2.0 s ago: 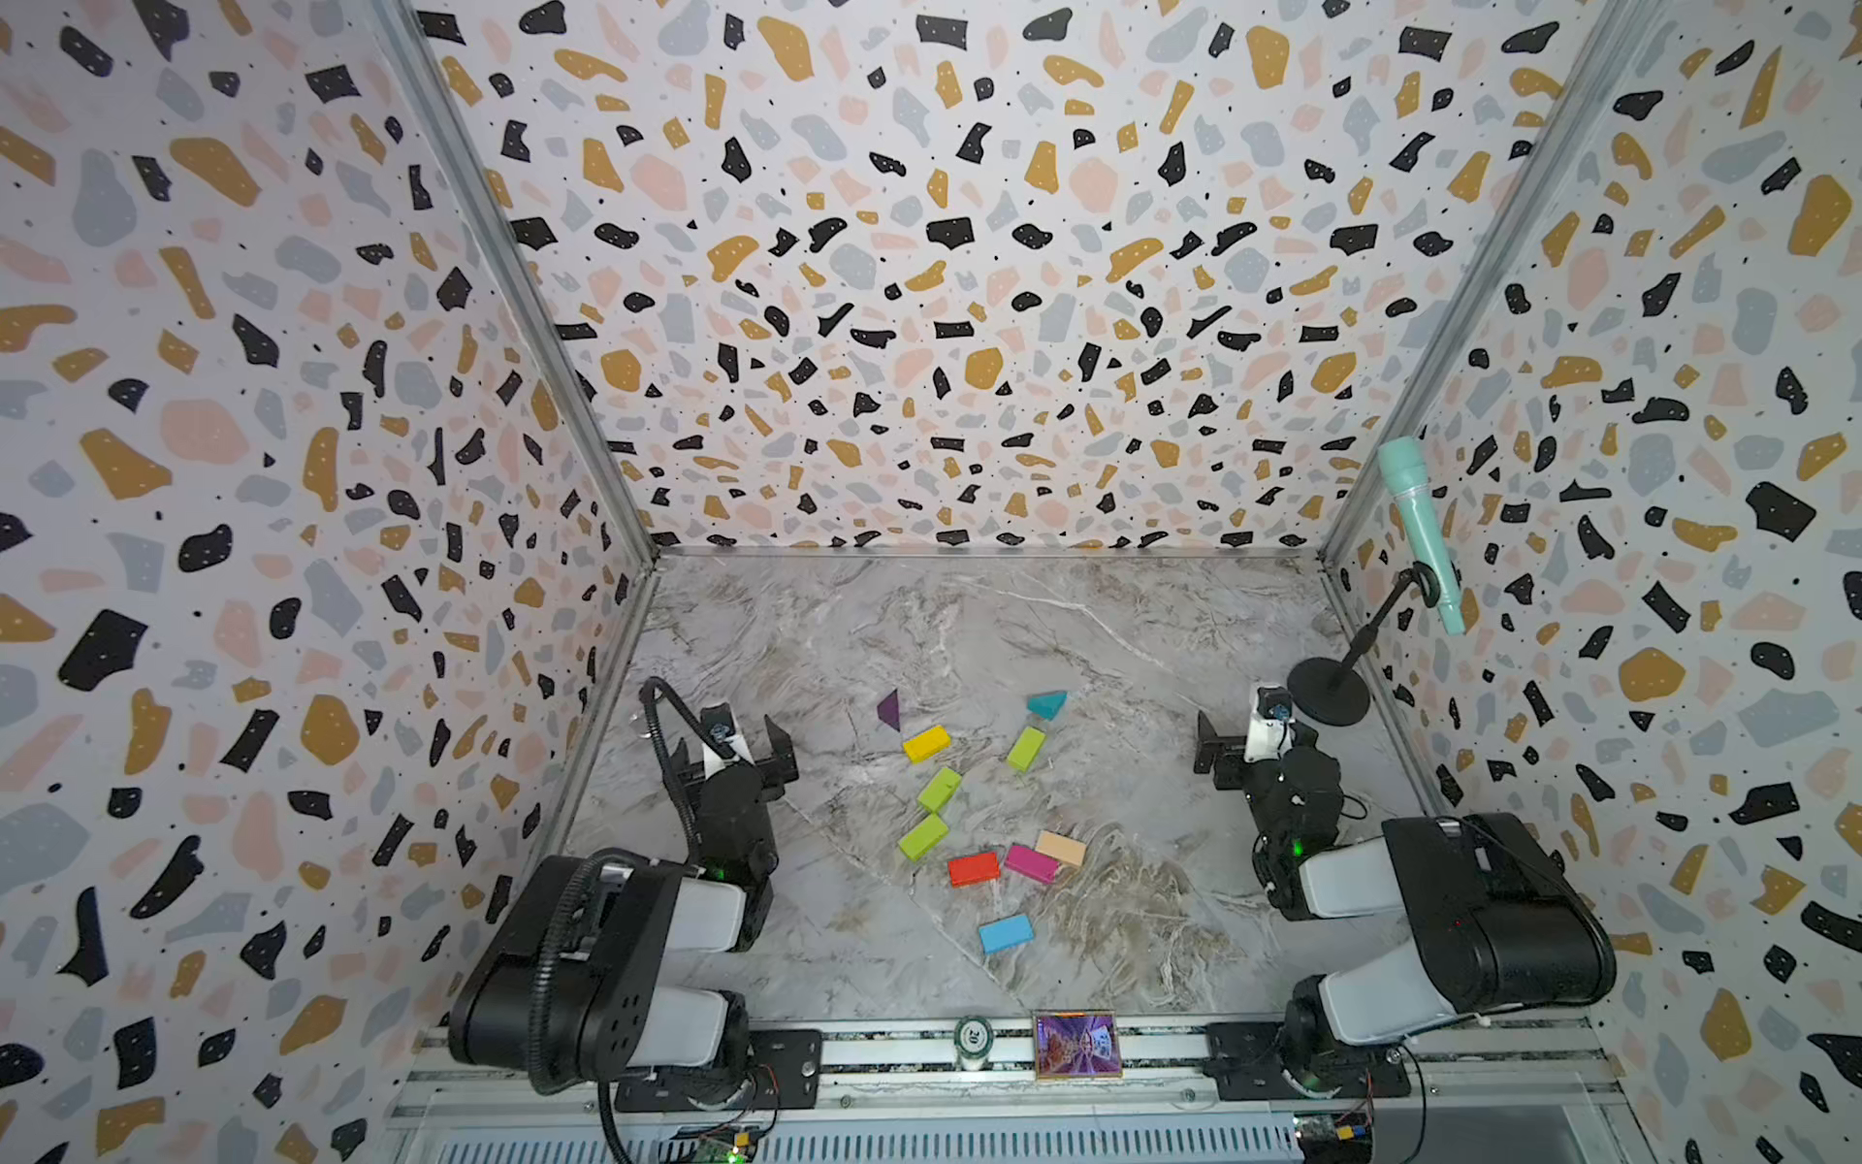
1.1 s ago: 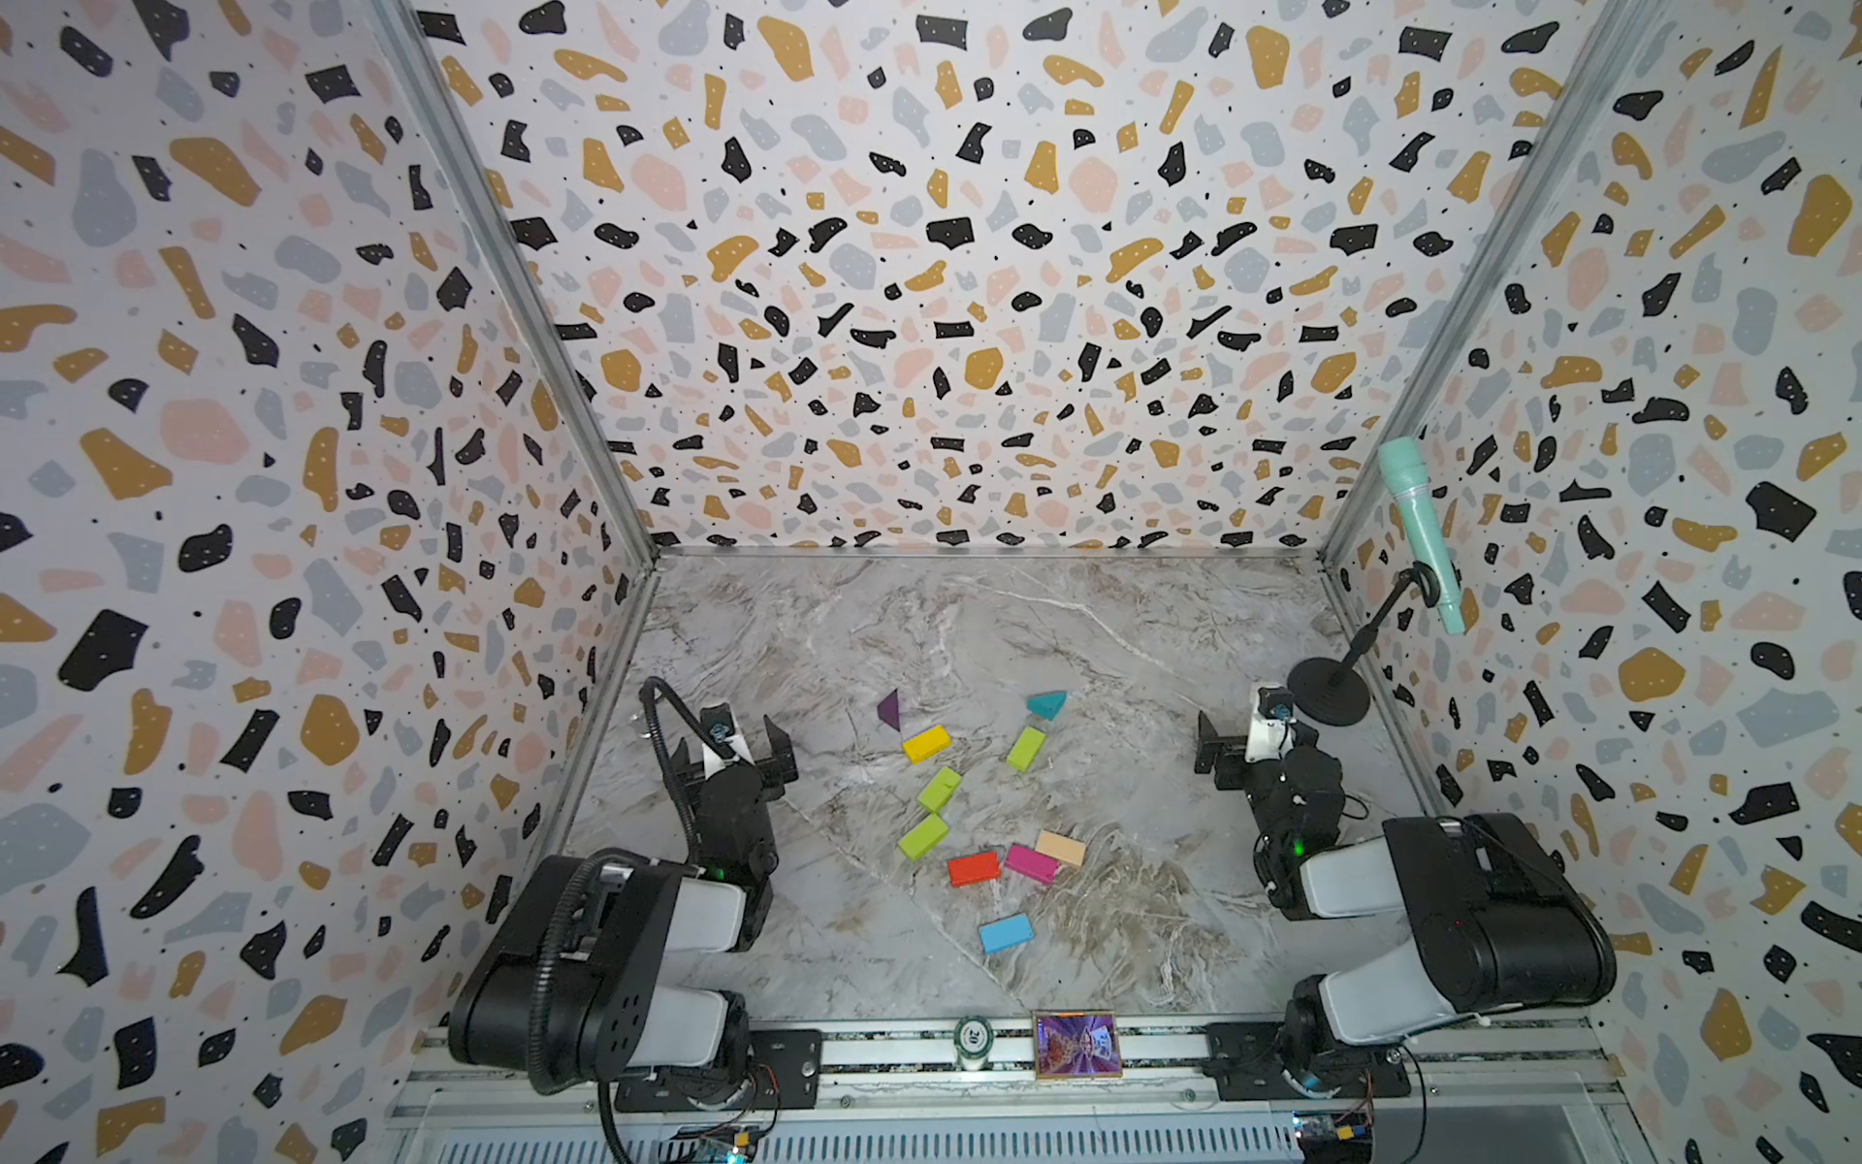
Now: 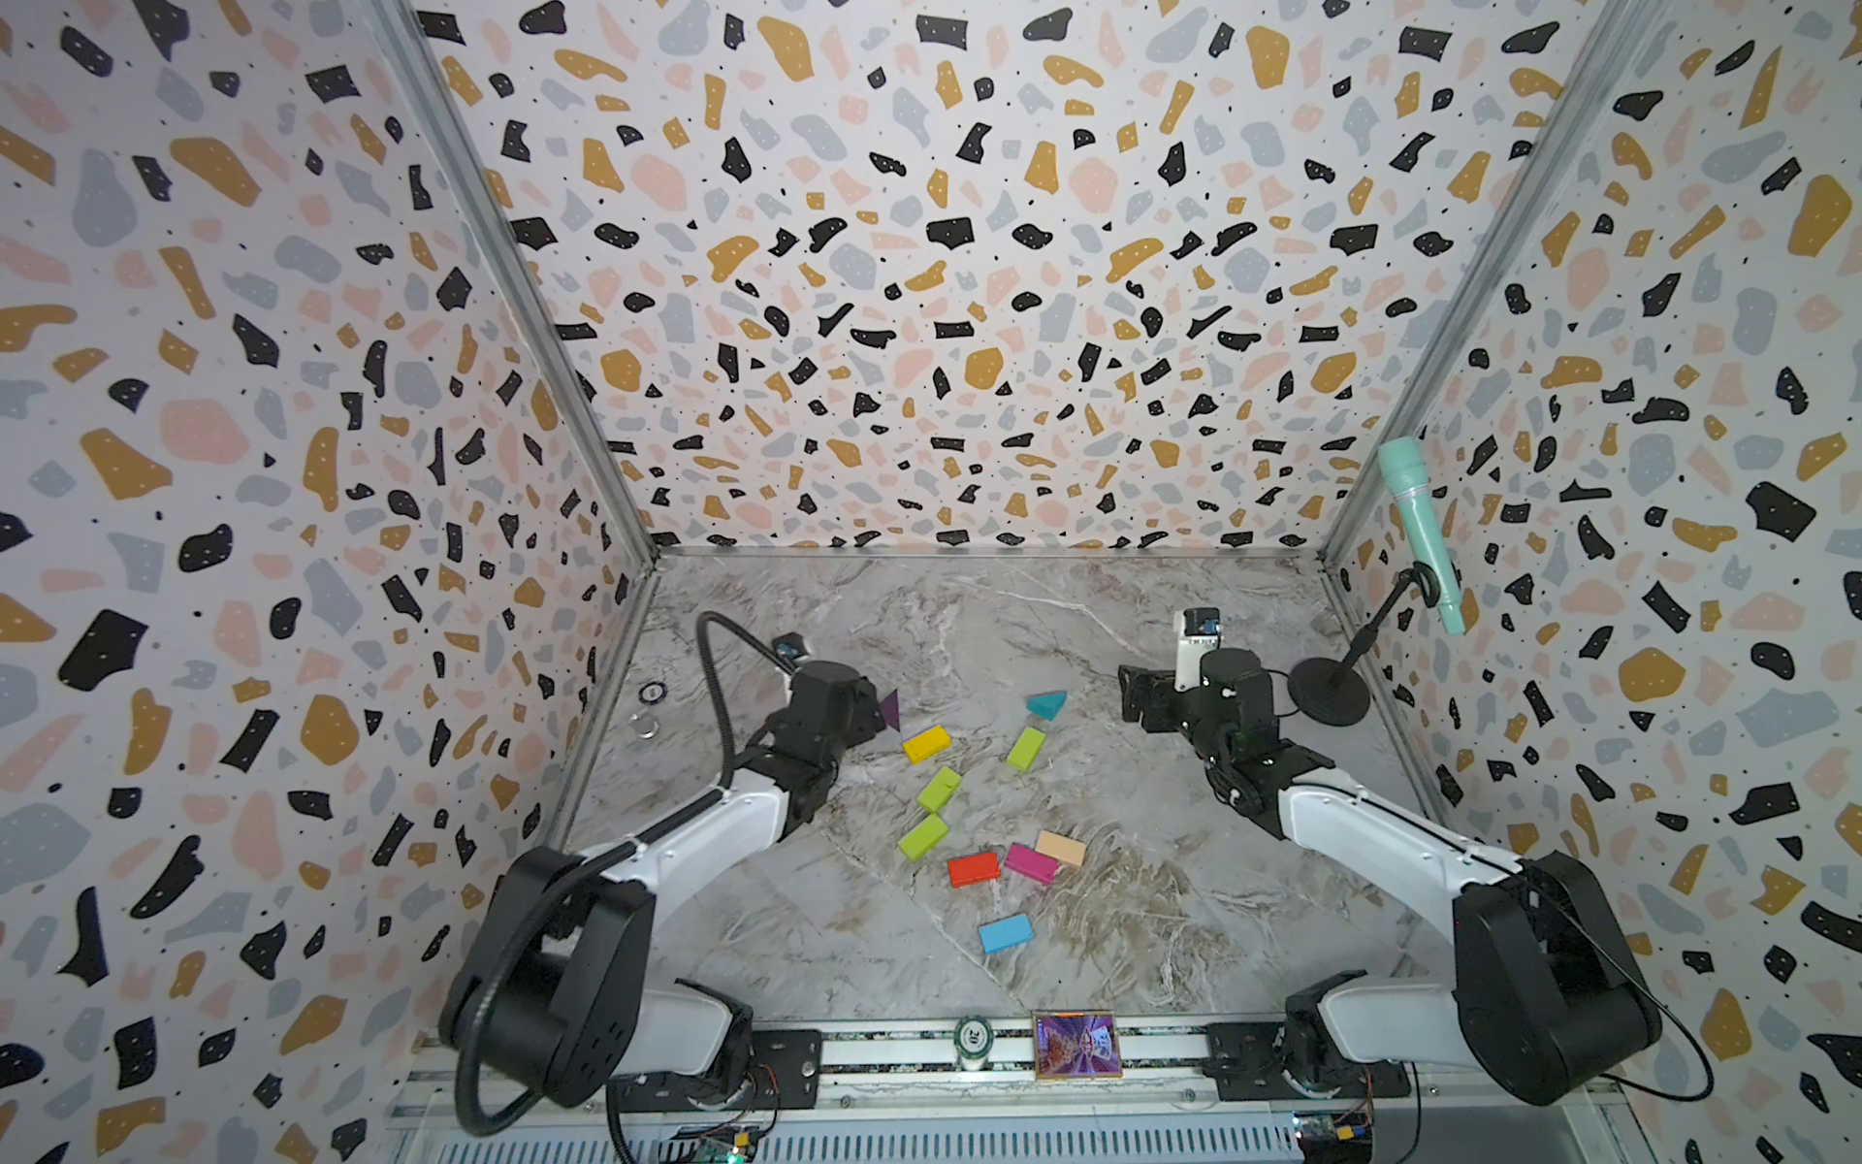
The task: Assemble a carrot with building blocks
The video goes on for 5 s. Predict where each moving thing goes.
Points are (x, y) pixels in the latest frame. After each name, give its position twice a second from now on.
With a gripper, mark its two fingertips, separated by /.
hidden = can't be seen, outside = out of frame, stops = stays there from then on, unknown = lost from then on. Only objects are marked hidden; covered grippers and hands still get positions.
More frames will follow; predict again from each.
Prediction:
yellow rectangular block: (925, 745) (925, 745) hidden hidden hidden hidden hidden hidden (963, 751) stops
robot's left gripper: (809, 712)/(866, 690) (878, 722)/(935, 709) (895, 742)/(950, 731) (896, 744)/(946, 735) (903, 744)/(948, 738) (941, 742)/(985, 744) (934, 730)/(988, 733) (874, 705)/(933, 698) (879, 717)/(938, 710) stops
robot's right gripper: (1121, 670)/(1180, 669) (1106, 704)/(1162, 706) (1103, 703)/(1158, 706) (1100, 710)/(1153, 713) (1096, 713)/(1149, 717) (1075, 737)/(1127, 739) (1051, 753)/(1104, 747) (1019, 776)/(1067, 749) (1008, 766)/(1056, 736) (1011, 750)/(1052, 726) (1000, 739)/(1041, 726)

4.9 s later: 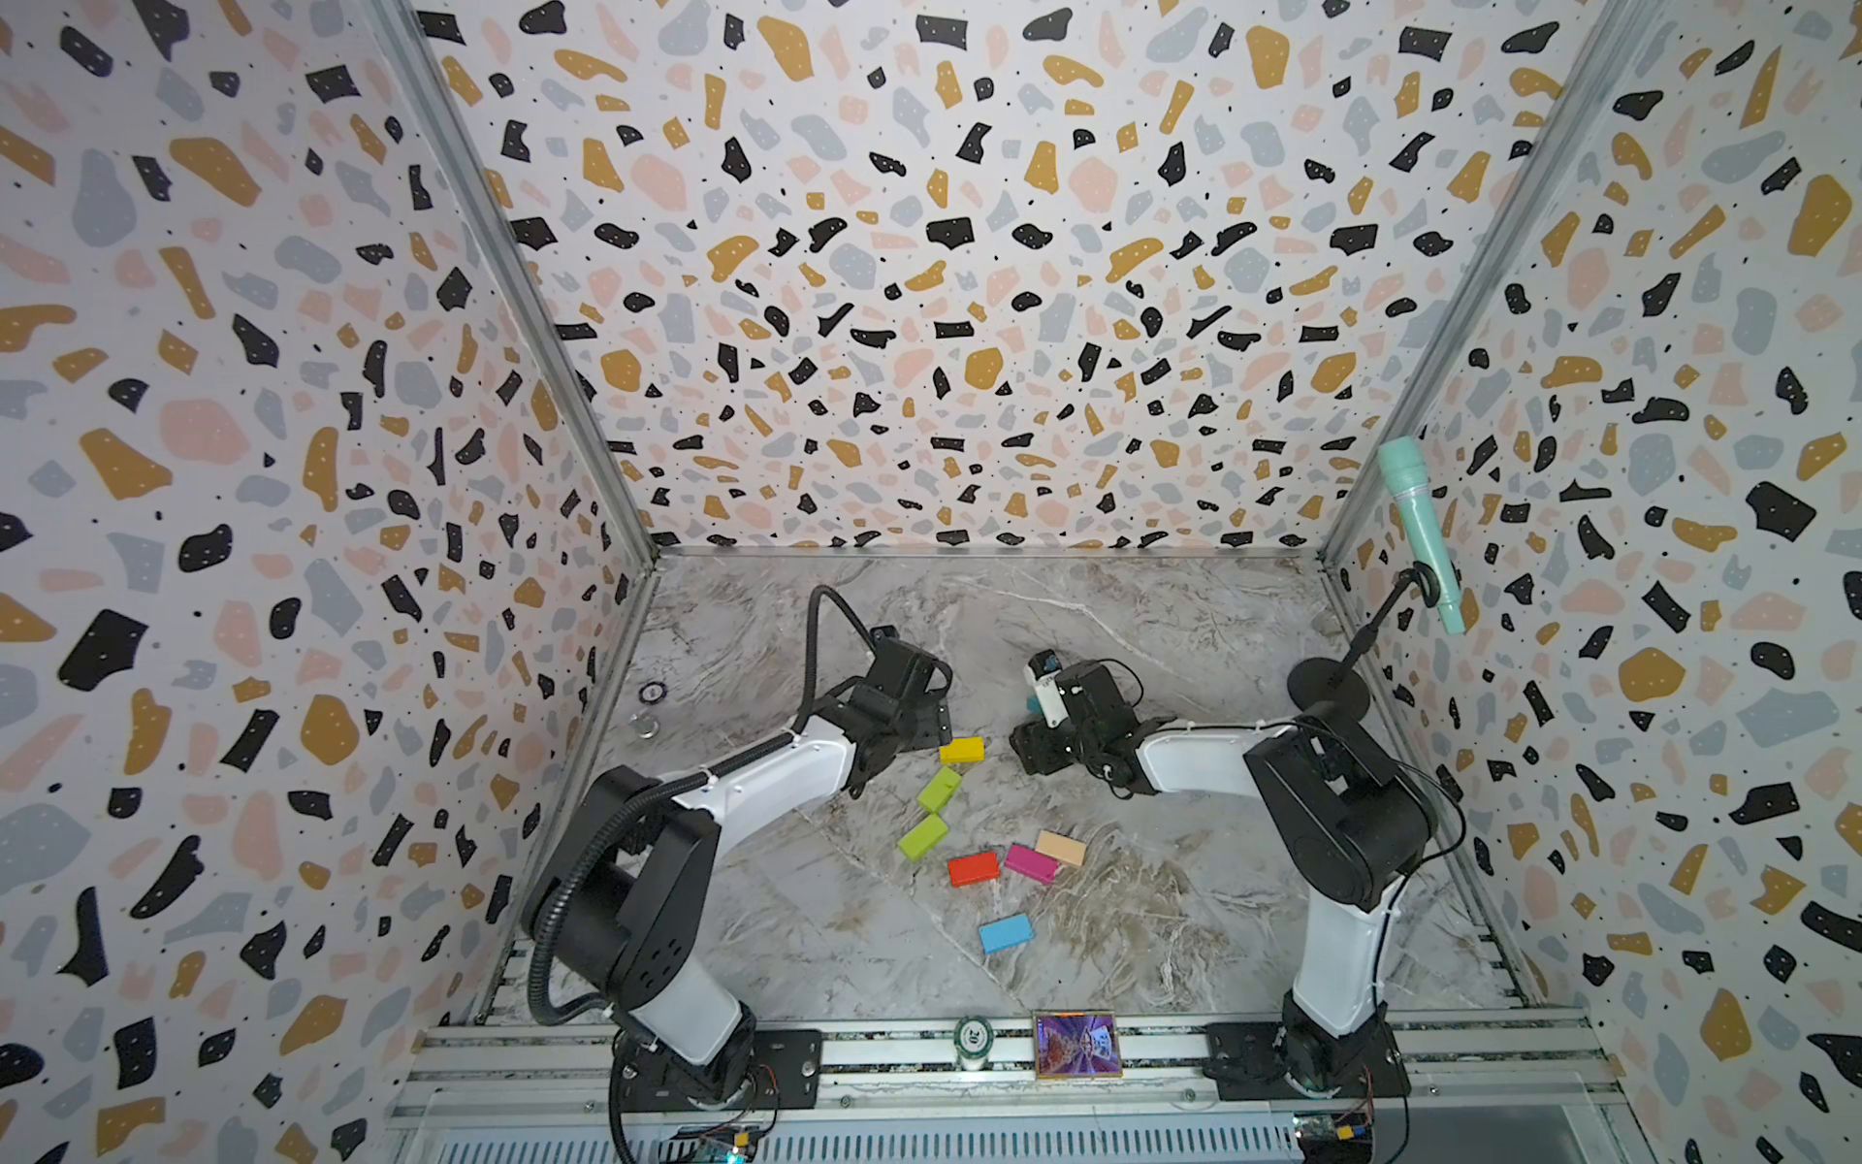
robot's left gripper: (882, 721)/(938, 713) (883, 726)/(933, 718) (888, 730)/(930, 723) (897, 730)/(930, 724) (905, 740)/(932, 735) (908, 748)/(931, 744) (907, 755)/(930, 752) (913, 748)/(934, 746) (920, 742)/(939, 740) (917, 745)/(936, 742) (884, 675)/(927, 670)
robot's right gripper: (1008, 742)/(1048, 726) (984, 731)/(1027, 727) (1020, 737)/(1050, 733) (1011, 771)/(1026, 767) (997, 763)/(1009, 760) (1037, 724)/(1046, 723) (1026, 732)/(1036, 731) (1020, 736)/(1030, 735) (1027, 750)/(1037, 750) (1039, 740)/(1053, 741) (1035, 714)/(1064, 714)

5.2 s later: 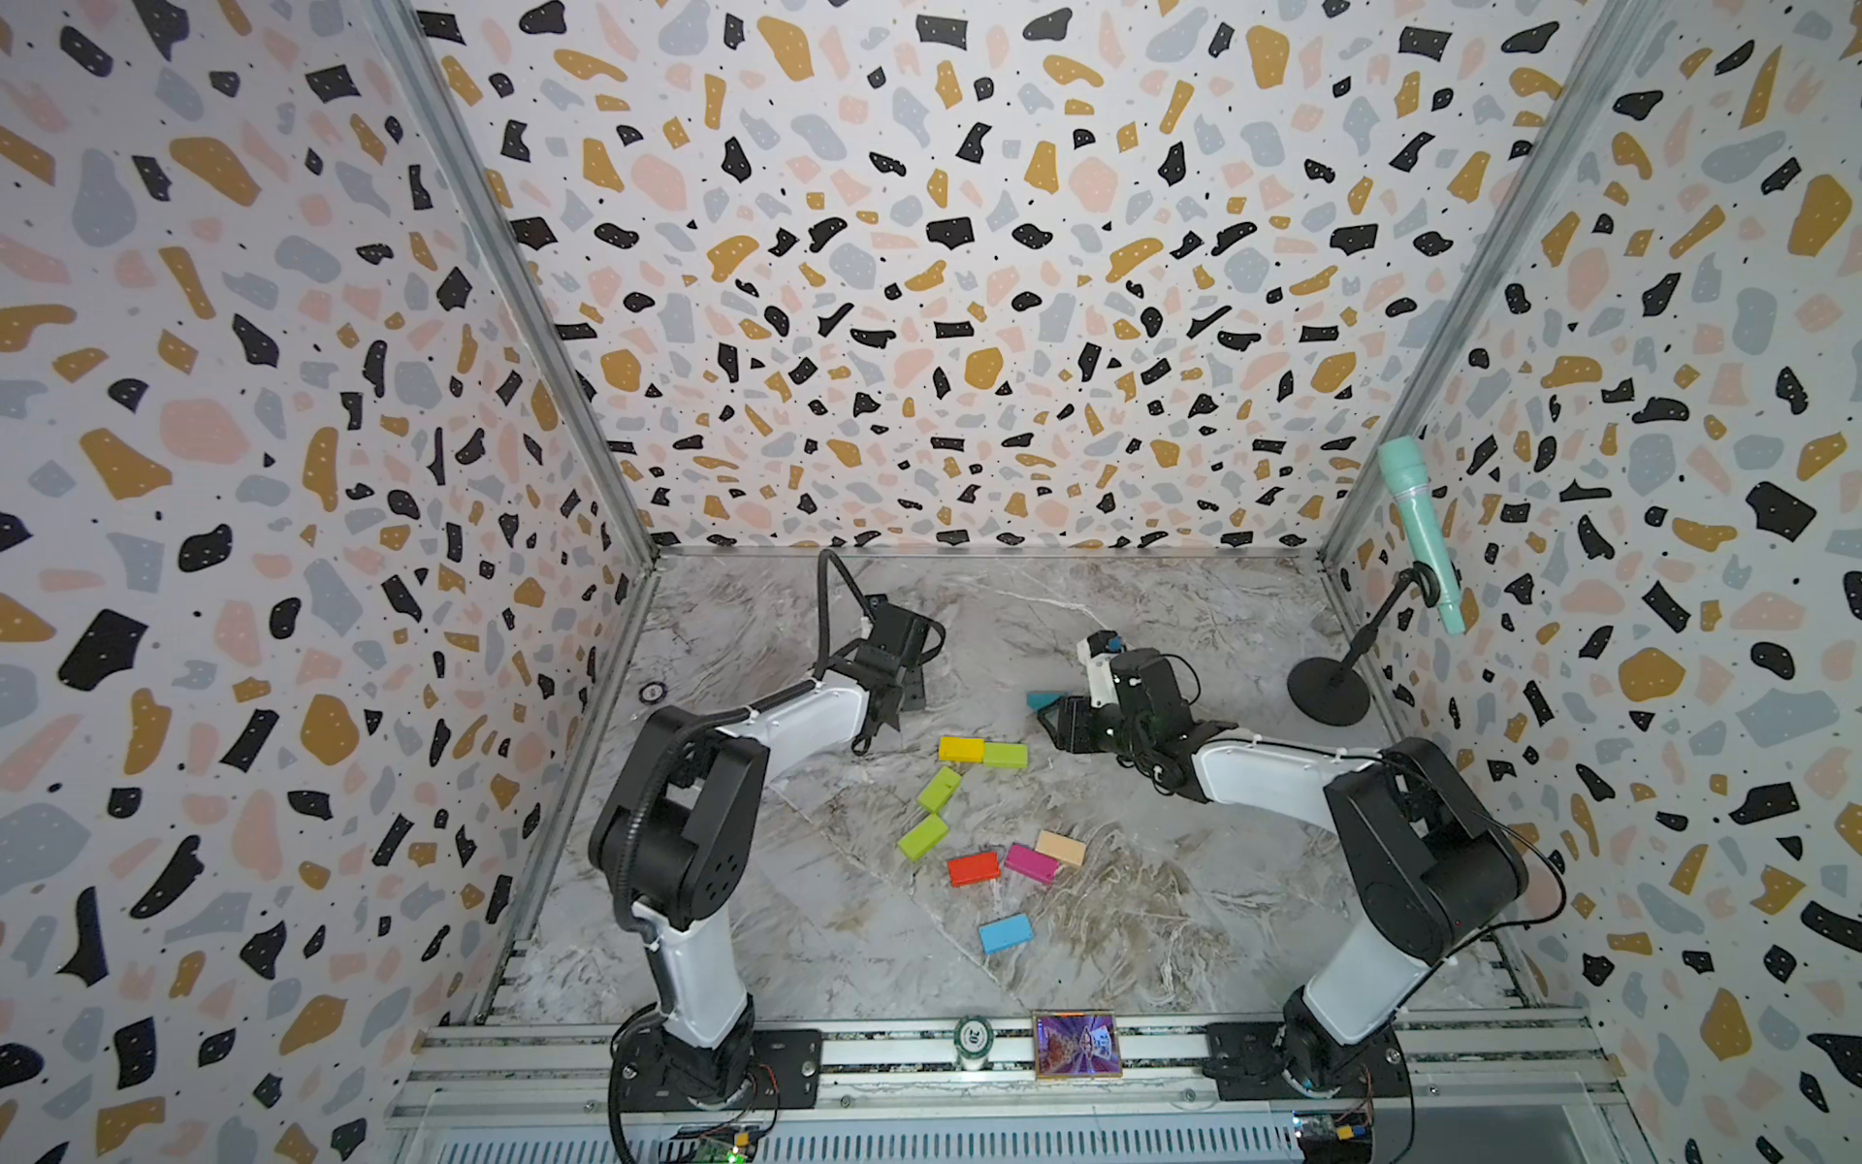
purple triangular block: (890, 707) (890, 707) hidden hidden hidden (911, 701) (920, 701) (937, 701) (943, 710) stops
robot's left gripper: (868, 685)/(906, 681) (839, 717)/(867, 713) (867, 720)/(896, 717) (907, 716)/(935, 715) (885, 668)/(903, 666) (880, 693)/(896, 691) (899, 693)/(914, 691) (908, 698)/(923, 697) (912, 704)/(926, 703) stops
robot's right gripper: (1037, 715)/(1067, 715) (1035, 718)/(1065, 719) (1035, 722)/(1064, 723) (1035, 726)/(1064, 726) (995, 713)/(1020, 711) (958, 703)/(977, 702) (940, 693)/(959, 692) (934, 684)/(954, 682) (934, 690)/(954, 687) (943, 700)/(963, 697) (942, 704)/(962, 700)

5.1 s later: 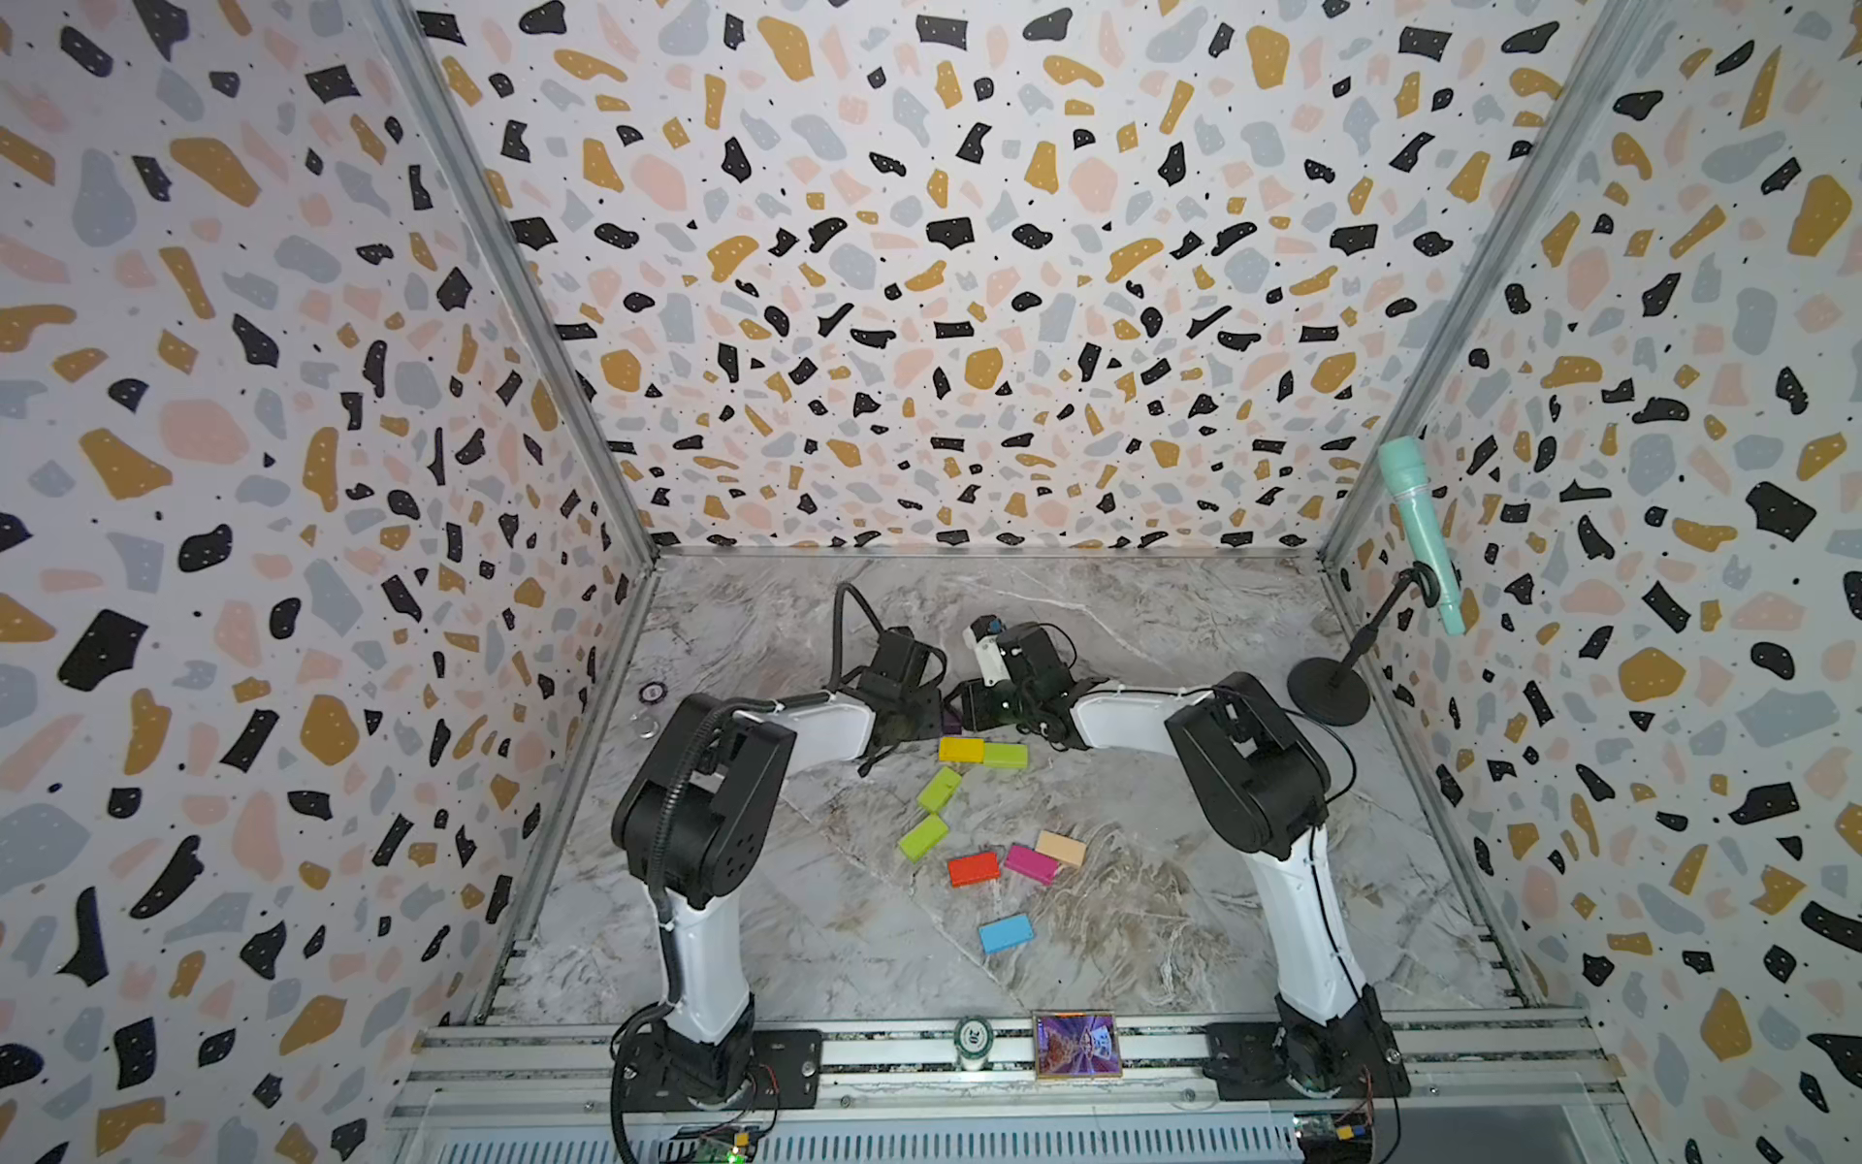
robot's left gripper: (918, 716)/(932, 715) (916, 718)/(930, 716) (915, 719)/(929, 718) (905, 696)/(923, 694) (901, 674)/(922, 671) (905, 678)/(927, 675) (910, 676)/(931, 673) (919, 675)/(939, 672) (919, 680)/(940, 677) (927, 684)/(946, 681) (975, 683)/(990, 684)
robot's right gripper: (941, 705)/(961, 701) (938, 708)/(958, 704) (937, 711)/(958, 707) (959, 684)/(984, 681) (1039, 680)/(1074, 678) (1022, 712)/(1060, 710) (1012, 693)/(1040, 692) (1005, 703)/(1027, 702) (1008, 717)/(1031, 717) (1019, 713)/(1046, 714) (1050, 711)/(1061, 712)

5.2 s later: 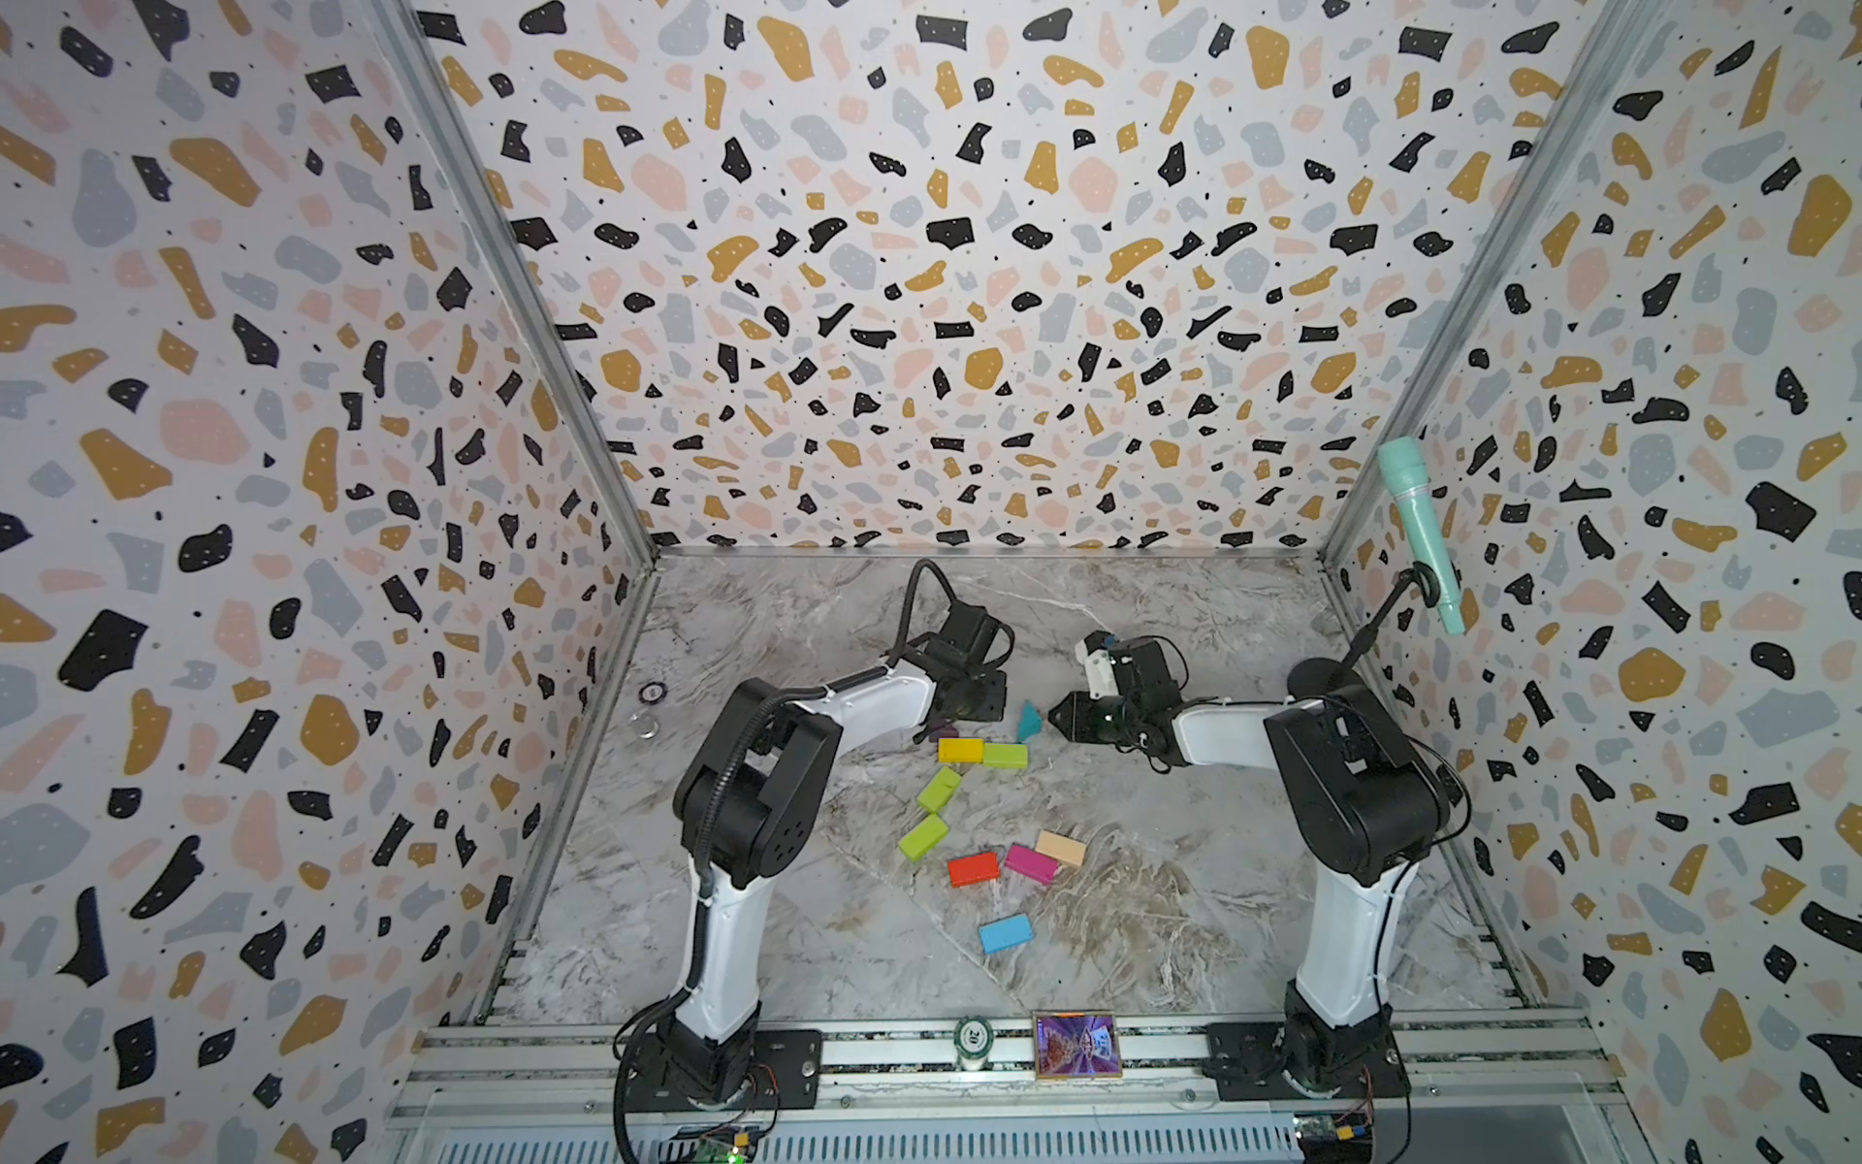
robot's left gripper: (980, 699)/(994, 700) (991, 706)/(1005, 709) (1004, 707)/(1017, 710) (1009, 712)/(1022, 715) (1012, 714)/(1025, 717) (1006, 698)/(1020, 702) (908, 638)/(925, 634) (907, 681)/(923, 677) stops
robot's right gripper: (1046, 717)/(1057, 718) (1034, 723)/(1045, 724) (1036, 724)/(1047, 725) (1032, 720)/(1044, 721) (1031, 728)/(1042, 728) (1040, 726)/(1055, 727) (998, 791)/(1032, 783) (1001, 797)/(1016, 794) (996, 784)/(1011, 782) stops

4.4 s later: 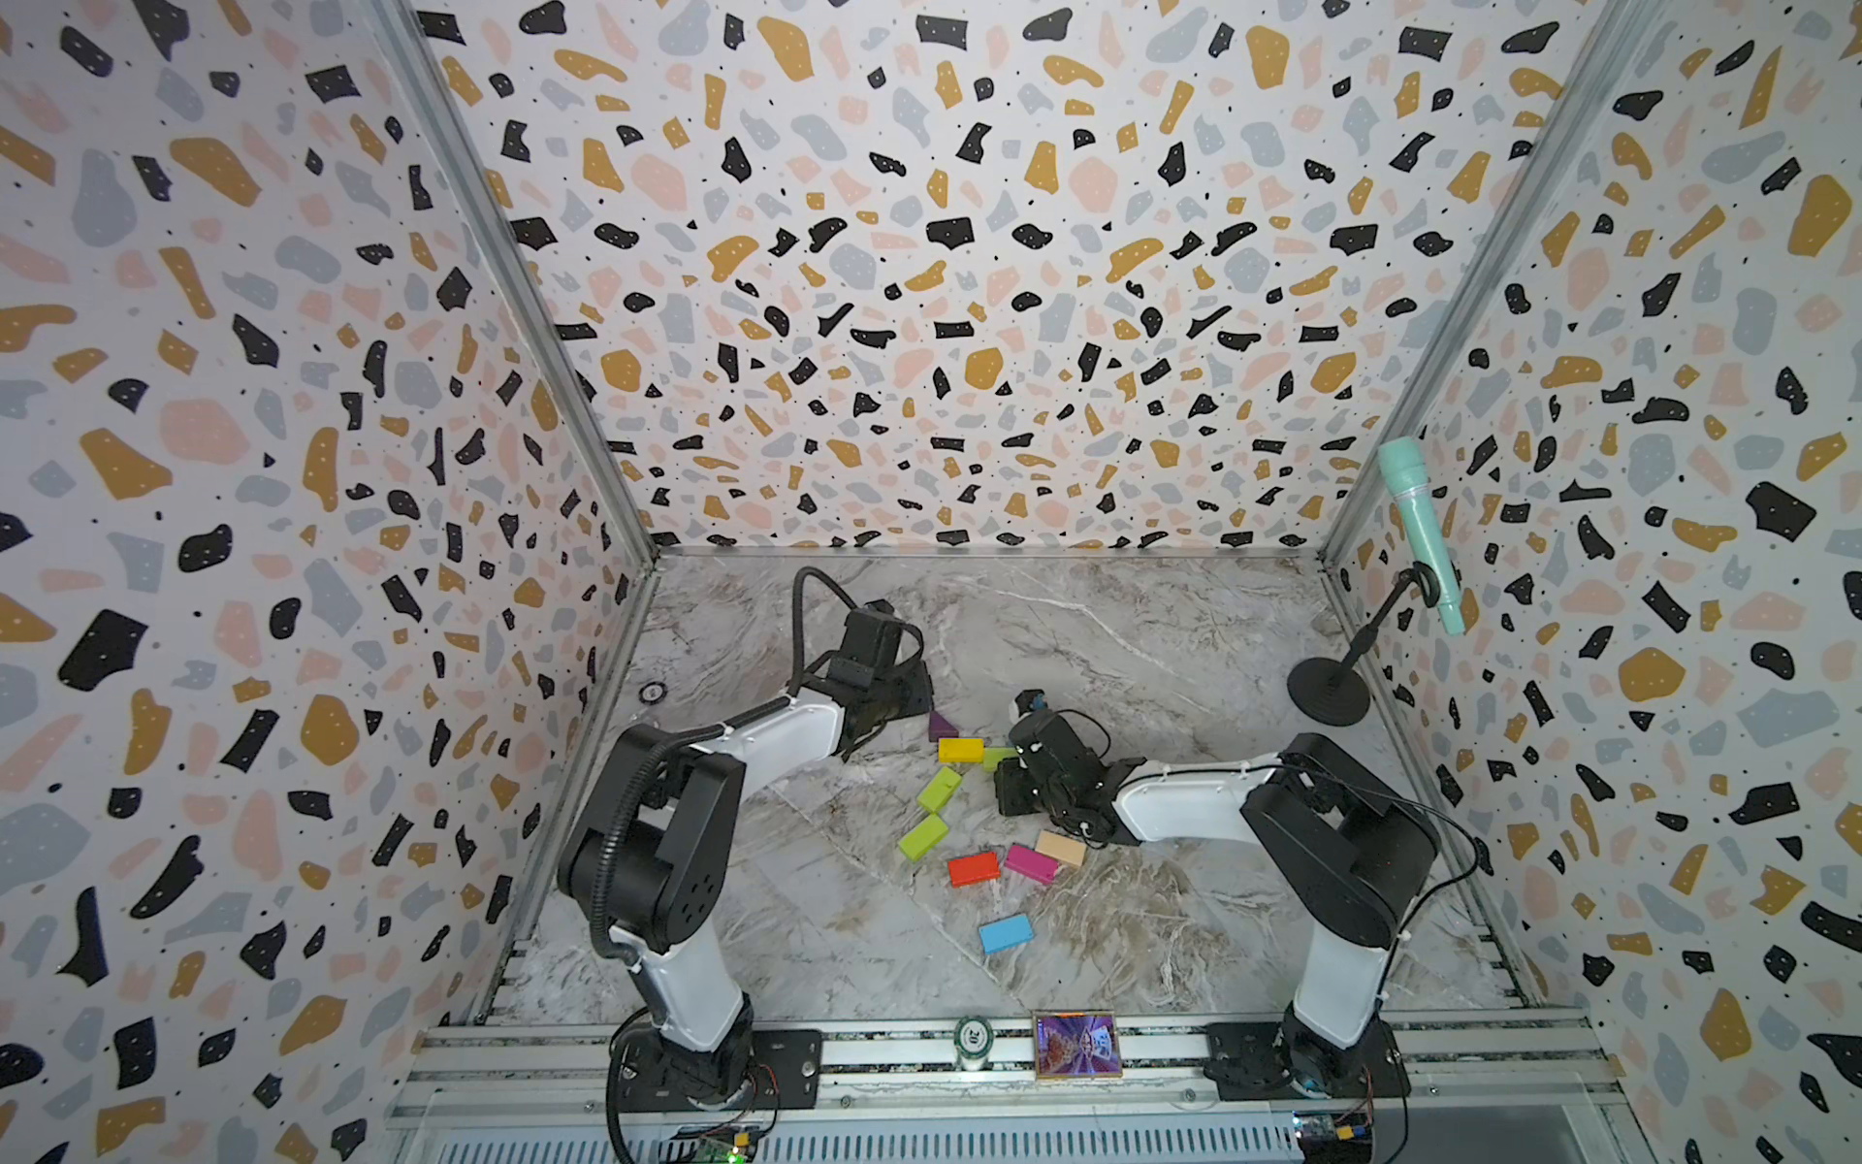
robot's left gripper: (913, 689)/(929, 686) (914, 688)/(929, 685) (910, 689)/(926, 685) (881, 787)/(911, 783) (904, 792)/(941, 793) (904, 806)/(942, 810) (893, 798)/(917, 800) (912, 792)/(932, 795) (921, 786)/(940, 788) (897, 760)/(915, 761) (898, 778)/(914, 779)
robot's right gripper: (997, 777)/(1012, 776) (993, 771)/(1008, 770) (998, 778)/(1017, 776) (1020, 734)/(1053, 731) (1012, 764)/(1043, 760) stops

